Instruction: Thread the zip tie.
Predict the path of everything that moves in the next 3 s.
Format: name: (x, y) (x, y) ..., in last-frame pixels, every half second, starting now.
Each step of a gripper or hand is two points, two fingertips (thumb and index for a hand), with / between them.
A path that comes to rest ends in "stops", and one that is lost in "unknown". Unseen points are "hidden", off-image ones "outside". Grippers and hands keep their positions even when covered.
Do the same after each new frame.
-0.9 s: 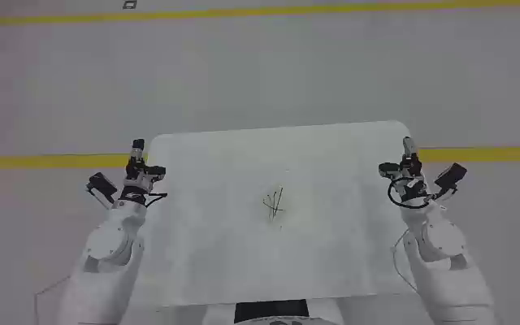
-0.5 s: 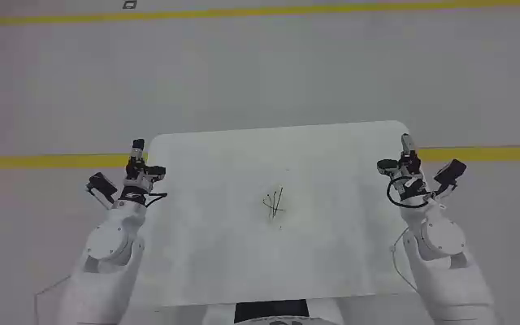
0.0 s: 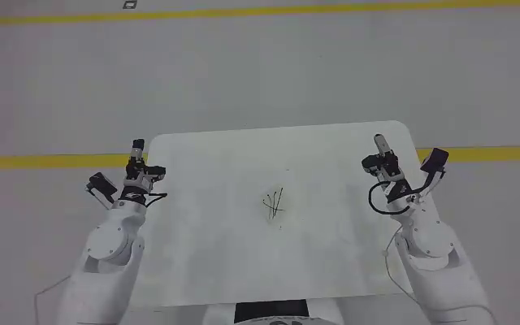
robot's right gripper: (378, 135)/(368, 158) (338, 133)/(347, 150) (315, 147)/(336, 161) (287, 162)/(321, 165) (270, 187)/(308, 182) (256, 202)/(291, 178) (254, 213)/(285, 183)

